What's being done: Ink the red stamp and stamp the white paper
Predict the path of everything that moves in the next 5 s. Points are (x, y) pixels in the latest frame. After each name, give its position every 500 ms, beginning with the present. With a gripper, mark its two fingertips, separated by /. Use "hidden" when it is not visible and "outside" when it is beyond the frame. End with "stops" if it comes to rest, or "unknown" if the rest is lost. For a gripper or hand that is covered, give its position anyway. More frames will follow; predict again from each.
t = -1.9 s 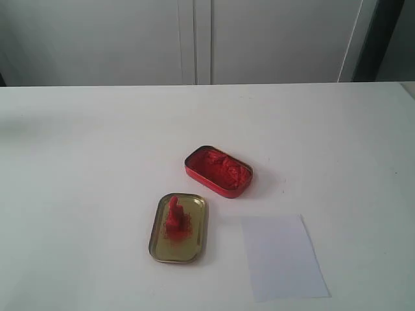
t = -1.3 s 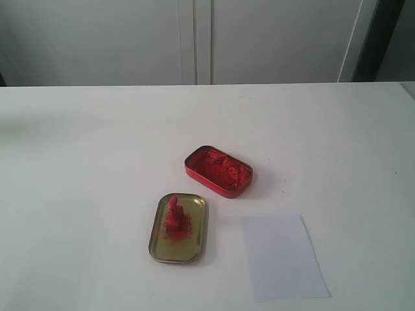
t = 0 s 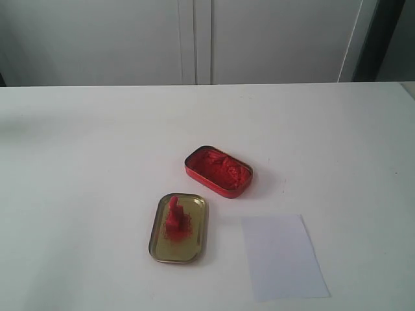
robot's left gripper: outside outside outside outside outside (0, 211)/(3, 210) (82, 175)/(84, 175) (128, 159)/(131, 159) (153, 174)/(167, 176) (153, 190)/(185, 195) (159, 198)/(190, 203)

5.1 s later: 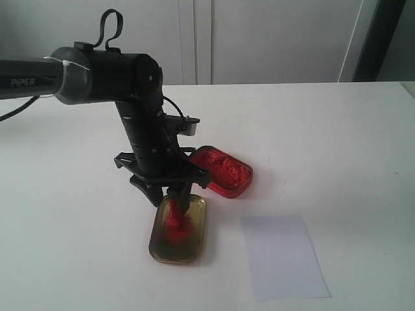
red stamp: (174, 216) (174, 216) (172, 217) (172, 209) (179, 189) (194, 169) (205, 154) (202, 158) stops
robot's left gripper: (159, 201)/(190, 205) (162, 202)/(191, 206) (164, 204)/(189, 208) (169, 207)/(180, 209) (180, 162)/(189, 166) (195, 143)/(203, 147) (206, 149)/(213, 153) (202, 152)/(209, 156) (202, 157)/(209, 162) (201, 161)/(208, 165) (201, 163)/(208, 168)

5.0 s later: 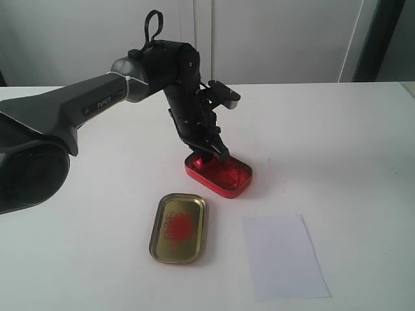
red stamp: (202, 159) (202, 159) (195, 157) (195, 152) (201, 148) (200, 150) (200, 152) (200, 151) (199, 154) (200, 151) (203, 144)
red ink paste tin: (218, 172) (218, 172) (210, 172) (210, 169) (216, 165) (215, 167) (214, 168) (213, 167) (212, 168) (213, 166) (214, 163)
robot's left gripper: (201, 163)/(208, 168) (201, 161)/(208, 165) (193, 157)/(199, 162) (206, 144)/(212, 149) (204, 139)/(210, 145) (204, 146)/(210, 152) (203, 145)/(209, 151) (204, 143)/(210, 150) (201, 147)/(207, 153) (206, 148)/(211, 154) (206, 132)/(212, 139)

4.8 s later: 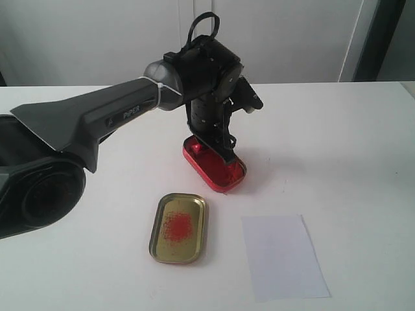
red stamp: (201, 145) (205, 142) (218, 148) (254, 175) (272, 204) (263, 236) (268, 244) (277, 245) stops
robot's left gripper: (206, 137)/(211, 144) (206, 132)/(212, 139) (214, 138)/(221, 145) (259, 165)/(266, 172) (277, 192)/(285, 201) (263, 229)/(270, 239) (289, 234)/(296, 245) (286, 234)/(293, 245) (284, 237)/(290, 247) stops

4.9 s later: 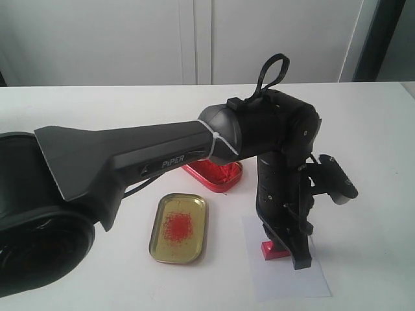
red stamp: (276, 246) (275, 245) (277, 235) (279, 226) (278, 224) (278, 213) (281, 192) (284, 172) (283, 168) (278, 176) (274, 185)
robot's left gripper: (283, 240)/(289, 250) (285, 237)/(291, 247) (289, 221)/(296, 231) (289, 216)/(295, 226) (289, 216)/(295, 226) (284, 199)/(291, 208) (294, 150)/(304, 151) (288, 147)/(297, 145) (277, 172)/(286, 170) (273, 175)/(281, 174) (272, 181)/(280, 179)

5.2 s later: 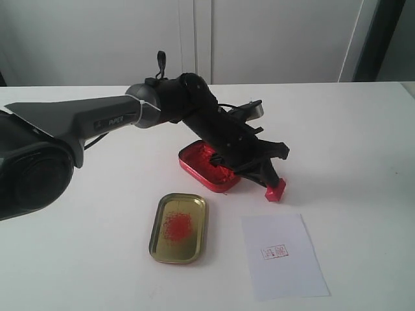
red stamp: (272, 188) (271, 188) (265, 189) (260, 188) (256, 187) stops
robot's left gripper: (272, 181)/(280, 179) (270, 181)/(279, 180) (267, 182)/(283, 179) (252, 161)/(268, 159) (257, 160)/(259, 159) (225, 145)/(227, 145) (124, 133)/(126, 132) (91, 128)/(93, 128) (54, 154)/(57, 154) (10, 177)/(13, 176) outside

